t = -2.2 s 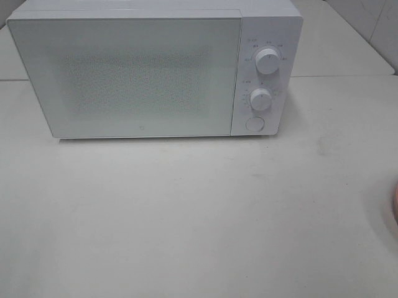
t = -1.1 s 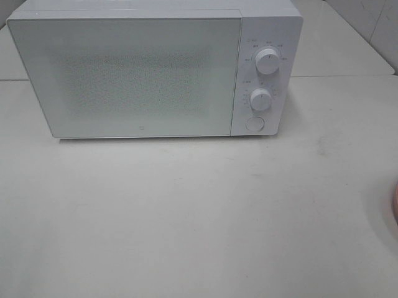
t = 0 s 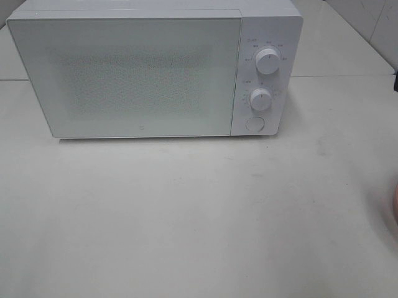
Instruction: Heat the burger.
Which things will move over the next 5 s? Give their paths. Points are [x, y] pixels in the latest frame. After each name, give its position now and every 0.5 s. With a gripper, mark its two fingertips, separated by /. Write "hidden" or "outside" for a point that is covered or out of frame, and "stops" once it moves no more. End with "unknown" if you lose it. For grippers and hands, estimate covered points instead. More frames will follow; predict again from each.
black robot gripper: outside [357, 63]/[361, 57] [352, 65]/[356, 57] [319, 111]/[323, 103] [276, 154]/[282, 147] [268, 162]/[273, 155] [276, 151]/[279, 142] [284, 146]/[284, 137] [288, 150]/[287, 142] [280, 147]/[280, 140] [262, 139]/[261, 133]

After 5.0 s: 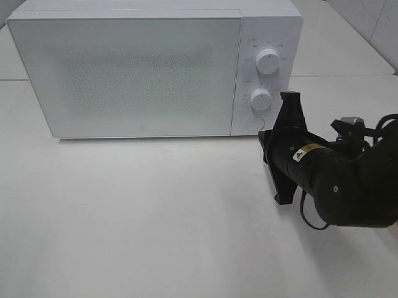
white microwave door: [134, 77] [134, 77] [134, 77] [132, 80] [122, 95] [112, 111] [99, 127] [72, 145] stops
black robot gripper: [262, 139]/[261, 133] [258, 132]/[258, 126] [253, 131]/[253, 125] [255, 129]/[255, 123] [253, 128]/[253, 122] [252, 126]/[252, 121] [251, 125]/[251, 120] [251, 125]/[251, 119] [254, 132]/[254, 126] [253, 142]/[251, 137] [271, 174]/[270, 168]

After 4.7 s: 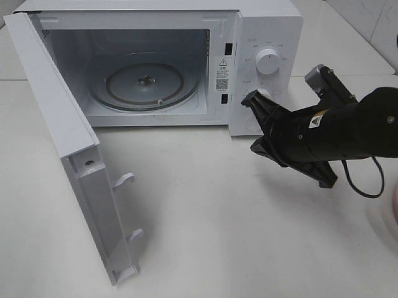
black robot gripper: [254, 150]/[252, 146] [282, 189]/[283, 182] [321, 209]/[326, 200] [372, 206]/[383, 196] [391, 209]/[396, 196] [393, 208]/[397, 195] [389, 221]/[397, 205] [383, 231]/[395, 212] [388, 231]/[396, 212] [397, 226]/[397, 209] [397, 220]/[397, 206]

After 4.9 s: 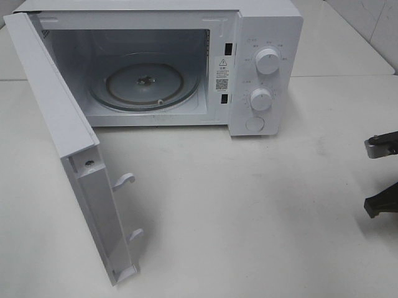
pink plate: hidden hidden hidden hidden hidden [382, 155] [356, 149] [324, 152] [294, 153] [256, 153] [225, 152]
burger: hidden hidden hidden hidden hidden hidden [365, 120] [322, 122] [281, 122] [235, 124] [201, 123]
black robot gripper: [397, 221]/[397, 206] [397, 217]/[397, 205] [397, 212]/[397, 200] [397, 206]/[397, 195] [390, 197]/[391, 187] [380, 189]/[382, 179] [364, 185]/[366, 173] [341, 188]/[343, 176] [316, 189]/[318, 177] [287, 186]/[289, 174] [262, 184]/[264, 172]

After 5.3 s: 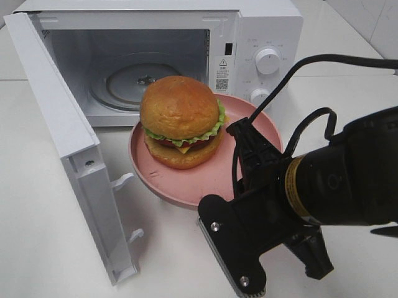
pink plate: [206, 151] [220, 150] [203, 135] [193, 142] [175, 125] [155, 121] [141, 107] [131, 98] [130, 91] [131, 81] [133, 83]
burger: [182, 122] [195, 125] [182, 109] [170, 119] [155, 102] [135, 100] [124, 85] [117, 76] [117, 69] [118, 60] [120, 62]
black robot gripper: [248, 183]/[250, 171] [264, 173]/[267, 161] [257, 150]/[261, 138] [255, 155]/[259, 143] [231, 136]/[234, 125] [203, 129]/[207, 119] [181, 112]/[184, 102] [163, 100]/[165, 91] [155, 93]/[157, 84] [152, 87]/[154, 79] [151, 88]/[153, 80]

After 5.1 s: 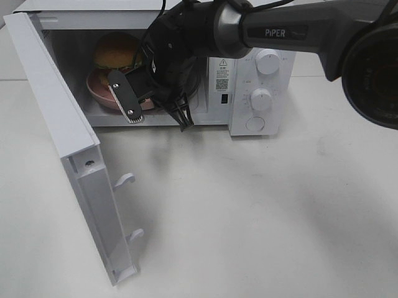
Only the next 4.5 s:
black robot gripper: [151, 89]/[153, 81] [158, 99]/[155, 81] [171, 112]/[165, 82] [188, 127]/[181, 85] [206, 138]/[199, 88] [230, 148]/[232, 93] [269, 170]/[279, 105] [319, 194]/[342, 130] outside outside

